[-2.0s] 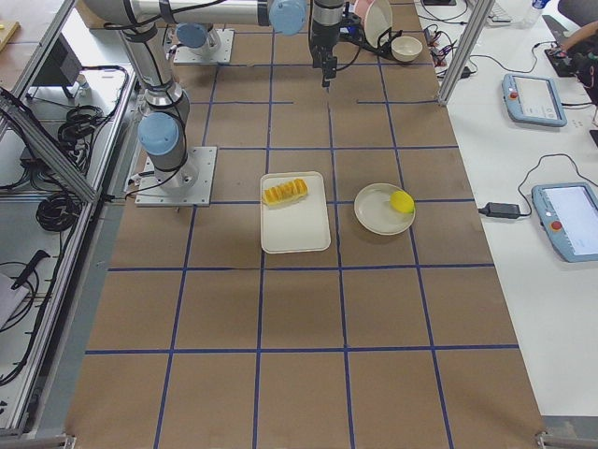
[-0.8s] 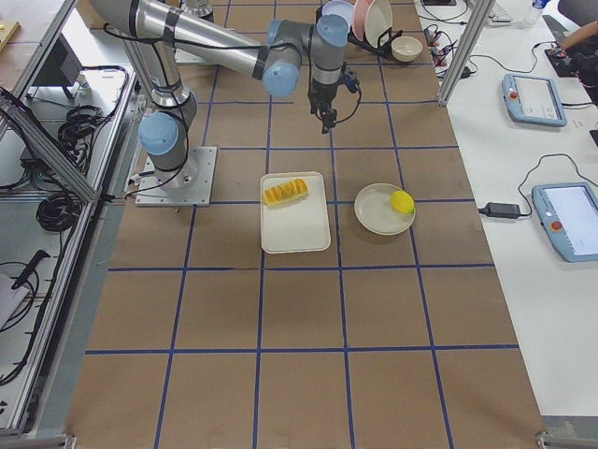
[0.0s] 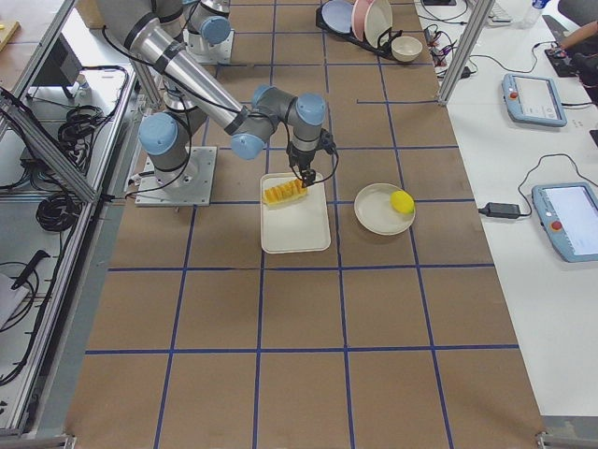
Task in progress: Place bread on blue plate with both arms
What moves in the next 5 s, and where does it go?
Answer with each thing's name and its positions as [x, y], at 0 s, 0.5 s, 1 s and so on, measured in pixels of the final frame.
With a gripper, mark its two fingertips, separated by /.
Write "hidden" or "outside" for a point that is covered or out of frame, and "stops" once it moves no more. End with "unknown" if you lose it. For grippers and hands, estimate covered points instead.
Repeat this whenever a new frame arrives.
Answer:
yellow ridged bread: [285, 192] [285, 192] [285, 192] [287, 190] [291, 185] [294, 149] [298, 114] [297, 89] [296, 82] [299, 89] [302, 95]
blue plate: [339, 16] [339, 16] [339, 16] [339, 14] [338, 10] hidden hidden hidden [331, 29] [332, 53] [333, 77]
robot's left gripper: outside outside [343, 3]/[342, 5] [342, 6]/[342, 8] [344, 2]/[344, 2] outside outside outside [334, 22]/[333, 23] [340, 58]/[340, 59] [346, 72]/[345, 74]
robot's right gripper: [293, 167]/[305, 187] [292, 176]/[302, 195] [293, 179]/[302, 198] [295, 187]/[300, 197] [303, 184]/[305, 188] [309, 156]/[310, 159] [314, 112]/[316, 114] [309, 84]/[310, 86] [306, 79]/[306, 81] [302, 85]/[303, 87] [308, 95]/[309, 97]

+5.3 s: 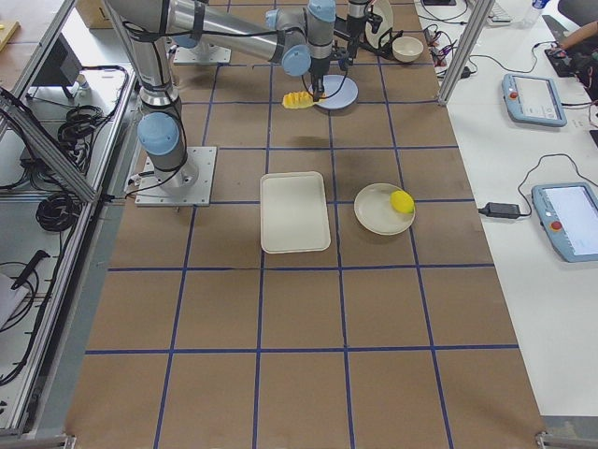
yellow ridged bread: [304, 99] [315, 90] [321, 86] [323, 86] [325, 87] [328, 92] stops
robot's left gripper: [352, 57]/[349, 64] [340, 10]/[338, 20] outside outside outside outside outside outside stops
robot's right gripper: [315, 99]/[316, 101] [329, 91]/[329, 92] [330, 85]/[331, 87] [334, 85]/[334, 86] [335, 84]/[336, 87] [334, 77]/[339, 89] [344, 65]/[350, 80] [354, 67]/[362, 83] [336, 65]/[342, 83] [313, 65]/[317, 84] [309, 66]/[314, 85]

